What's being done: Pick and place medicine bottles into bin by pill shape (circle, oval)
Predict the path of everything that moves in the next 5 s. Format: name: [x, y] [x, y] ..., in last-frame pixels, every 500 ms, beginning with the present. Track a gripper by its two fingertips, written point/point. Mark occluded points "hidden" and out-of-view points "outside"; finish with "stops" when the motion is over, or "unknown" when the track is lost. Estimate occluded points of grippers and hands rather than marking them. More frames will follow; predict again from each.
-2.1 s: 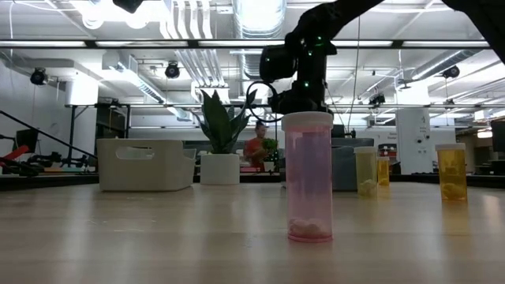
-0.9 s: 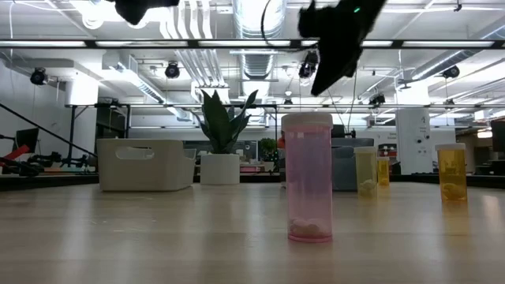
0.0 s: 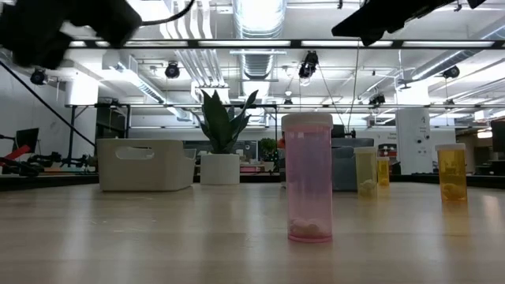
blue bottle with red pills: hidden hidden hidden hidden hidden hidden [198, 51] [252, 49] [264, 43] [265, 41] [275, 41]
robot's left gripper: [7, 58]/[13, 43] outside outside outside outside [34, 71]/[36, 62] [196, 46]/[198, 36] [246, 41]/[248, 35] [253, 34]/[256, 29] [256, 33]/[259, 27] [257, 20]/[260, 9]
robot's right gripper: [334, 31]/[334, 31] [335, 34]/[335, 34] [335, 34]/[335, 34] [335, 35]/[335, 35] [335, 35]/[335, 35] [333, 41]/[333, 41] [313, 39]/[308, 47] [287, 53]/[279, 64] [272, 60]/[266, 70] [270, 60]/[268, 63] [279, 58]/[276, 62]

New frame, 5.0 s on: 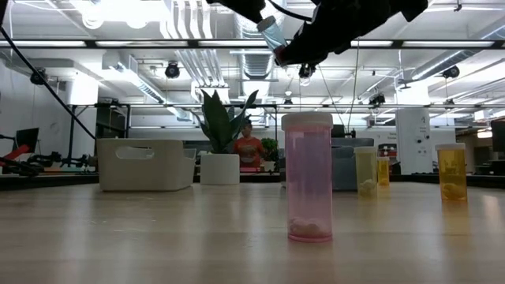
blue bottle with red pills: [275, 41] hidden hidden hidden hidden hidden hidden hidden [296, 29] [293, 43] [292, 46]
robot's left gripper: [257, 20]/[260, 9] [265, 23]/[270, 14] outside outside outside [298, 3]/outside [300, 1]/outside outside [295, 40]/[300, 38] [293, 51]/[298, 49] [293, 51]/[298, 49]
robot's right gripper: [279, 58]/[276, 62] [300, 29]/[298, 34] [294, 8]/[292, 14] [292, 9]/[290, 14] [292, 8]/[290, 13] [292, 8]/[290, 14] [292, 10]/[290, 16] [297, 14]/[292, 25] [319, 30]/[315, 39] [310, 19]/[306, 31] [286, 25]/[284, 36]

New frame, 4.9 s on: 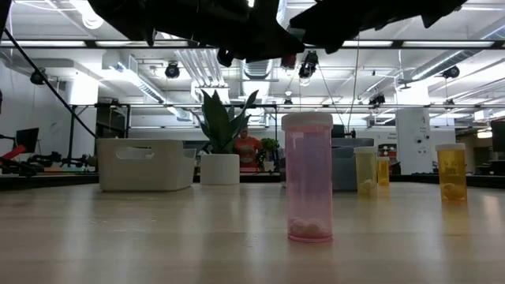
blue bottle with red pills: [292, 46] [292, 46] [293, 48] [298, 66] [306, 91] hidden hidden hidden hidden hidden hidden
robot's left gripper: [293, 51]/[298, 49] [293, 51]/[298, 49] [292, 50]/[300, 45] [275, 49]/[285, 44] [252, 19]/[260, 11] [247, 12]/[254, 3] [247, 12]/[254, 3] [247, 11]/[254, 3] [249, 10]/outside [260, 2]/outside [278, 17]/outside
robot's right gripper: [290, 24]/[287, 35] [286, 28]/[284, 35] [286, 31]/[285, 37] [289, 52]/[288, 55] [293, 77]/[295, 81] [300, 126]/[302, 128] [297, 150]/[300, 151] [296, 144]/[301, 145] [312, 82]/[314, 87] [330, 20]/[328, 30] [330, 20]/[326, 34]

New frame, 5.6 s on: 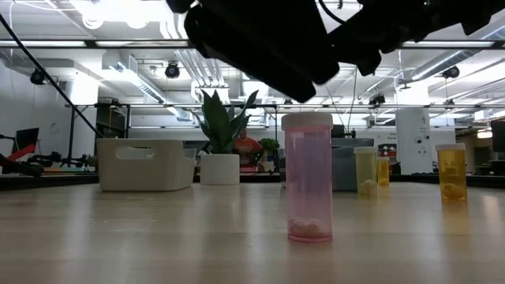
pink pill bottle: [309, 177] [310, 177] [306, 172] [265, 116] [204, 88] [159, 113] [143, 140] [140, 161] [139, 163] [139, 163] hidden
robot's left gripper: [306, 93]/[323, 74] [302, 131]/[320, 126] [309, 126]/[319, 123] [268, 75]/[271, 72] [204, 62]/[205, 62] [150, 101]/[153, 102] [137, 131]/[141, 133] [136, 149]/[140, 152] [137, 151]/[141, 154] [135, 150]/[142, 154] [139, 131]/[146, 134]
robot's right gripper: [322, 42]/[320, 55] [322, 41]/[320, 55] [323, 41]/[320, 54] [325, 36]/[321, 50] [329, 32]/[325, 44] [332, 38]/[328, 51] [332, 39]/[328, 52] [333, 41]/[329, 54] stops

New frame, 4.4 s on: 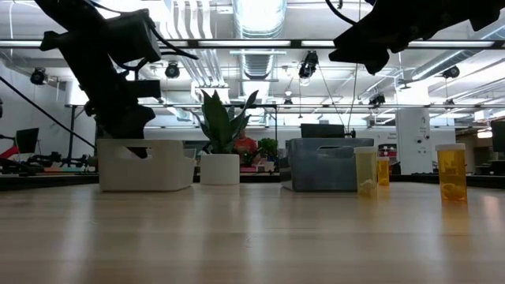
amber pill bottle: [383, 171] [383, 171] [383, 171] [383, 171] [383, 171] [383, 171] [383, 171] [383, 171] [383, 171] [381, 166] [357, 106]
robot's left gripper: [136, 150]/[142, 154] [134, 137]/[140, 141] [168, 102]/[173, 96] [185, 27]/[175, 10] [197, 5]/outside [205, 2]/outside outside outside outside outside outside
robot's right gripper: [334, 44]/[330, 56] [334, 44]/[330, 56] [331, 48]/[330, 60] [336, 74]/[341, 85] [350, 99]/[360, 108] [359, 105]/[373, 109] [376, 135]/[390, 135] [374, 158]/[387, 157] [375, 161]/[384, 159] [375, 154]/[383, 153] [359, 93]/[365, 96]

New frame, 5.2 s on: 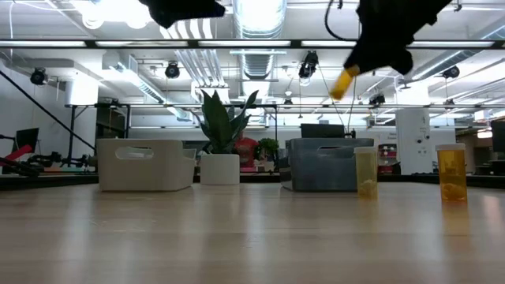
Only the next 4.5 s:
amber pill bottle: [344, 81] [315, 63] [287, 53] [276, 50] [278, 41] [280, 15] [281, 1] stops
robot's left gripper: [225, 14]/[224, 0] [273, 49]/[275, 36] [277, 75]/[281, 65] [277, 74]/[280, 68] [280, 68]/[282, 63] [290, 15]/[290, 9] [291, 7]/[291, 0] [291, 8]/[291, 2] [291, 11]/[292, 4] [291, 13]/[292, 2]
robot's right gripper: [347, 68]/[351, 74] [318, 46]/[320, 55] [287, 39]/[289, 48] [278, 33]/[280, 42] [280, 19]/[283, 36] outside/[308, 4] outside outside outside outside

